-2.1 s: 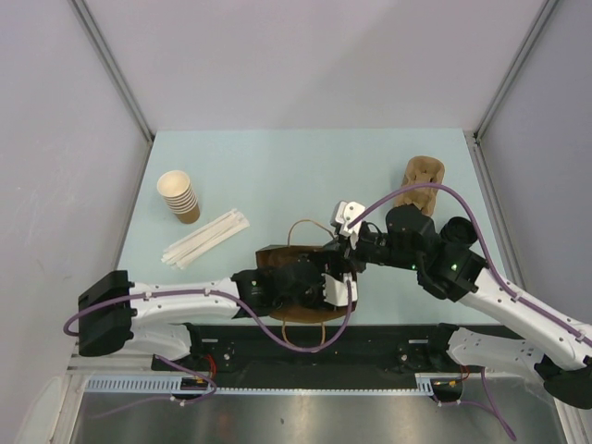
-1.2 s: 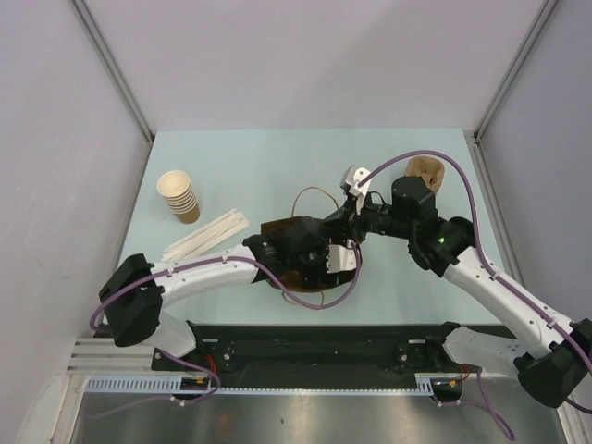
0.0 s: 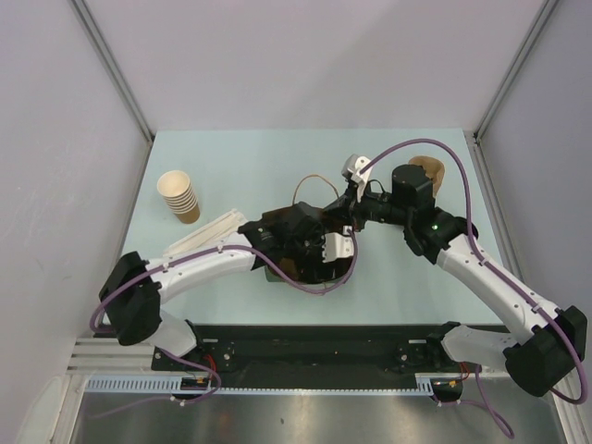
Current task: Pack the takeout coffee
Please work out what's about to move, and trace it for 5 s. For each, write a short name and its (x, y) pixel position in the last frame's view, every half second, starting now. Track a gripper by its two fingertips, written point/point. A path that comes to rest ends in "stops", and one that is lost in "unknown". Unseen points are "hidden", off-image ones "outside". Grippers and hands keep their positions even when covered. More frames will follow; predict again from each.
green paper bag: (308, 247) (308, 247) (307, 247) (307, 246) (311, 236) (318, 222) (321, 213) (323, 203) stops
robot's left gripper: (322, 243)/(324, 276) (320, 244)/(322, 277) (321, 241)/(323, 273) (324, 223)/(329, 257) (298, 144)/(316, 178) (234, 192)/(249, 203) (219, 233)/(228, 240) (222, 238)/(227, 242) stops
robot's right gripper: (323, 211)/(323, 211) (322, 209)/(322, 209) (323, 206)/(323, 206) (327, 208)/(327, 208) (337, 198)/(337, 198) (350, 182)/(350, 182) (351, 177)/(351, 177) (351, 174)/(351, 174) (350, 172)/(353, 170) (350, 166)/(357, 160) (349, 161)/(360, 152)

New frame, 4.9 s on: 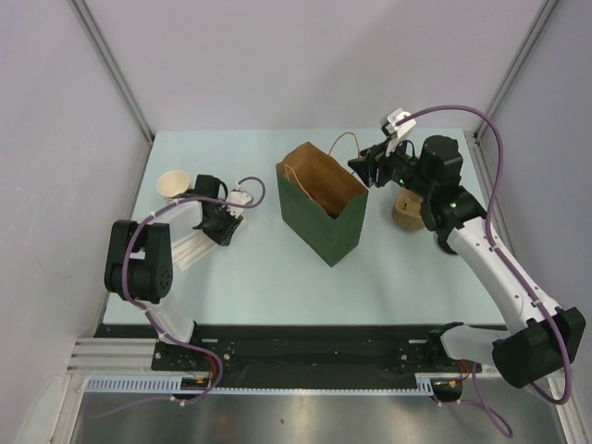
white wrapped straw: (212, 242) (217, 221) (222, 200) (250, 128) (299, 137) (324, 146) (322, 143) (316, 109) (326, 111) (330, 112) (332, 112)
robot's left gripper: (223, 239)/(228, 244) (228, 246)/(228, 246) (230, 208)/(230, 208) (247, 120)/(247, 120) (297, 139)/(297, 139) (328, 144)/(328, 144) (322, 152)/(322, 152) (315, 105)/(315, 105) (325, 103)/(325, 103) (329, 103)/(329, 103) (328, 104)/(330, 118)
robot's right gripper: (349, 161)/(360, 153) (348, 160)/(360, 150) (349, 156)/(375, 136) (331, 131)/(352, 107) (318, 142)/(335, 113) (370, 131)/(395, 109) (386, 132)/(410, 114) (357, 113)/(370, 101) (335, 81)/(346, 67) (328, 80)/(339, 65) (326, 75)/(326, 75)

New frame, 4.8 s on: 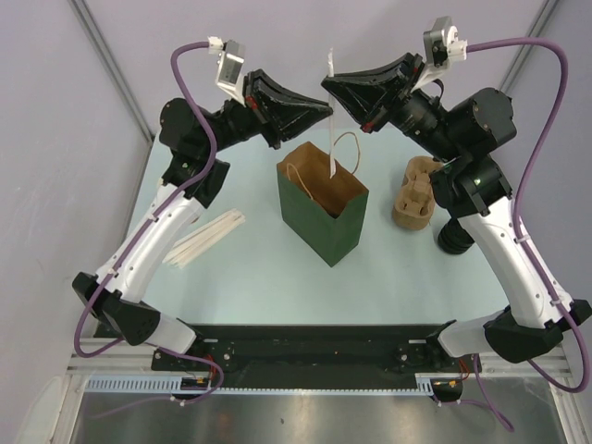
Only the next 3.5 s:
white wrapped straw: (332, 113) (332, 110) (315, 142) (314, 173) (314, 196) hidden hidden hidden
robot's left gripper: (332, 108)/(332, 109) (249, 76)/(268, 99) (219, 116)/(246, 150) (222, 140)/(248, 165) (220, 154)/(245, 171) (215, 150)/(241, 163) (211, 192)/(236, 204) (202, 242)/(229, 253)
robot's right gripper: (325, 77)/(325, 77) (325, 75)/(325, 75) (303, 112)/(303, 112) (301, 149)/(301, 149) (301, 166)/(308, 162) (310, 146)/(334, 130) (401, 152)/(436, 141) (413, 231)/(447, 225)

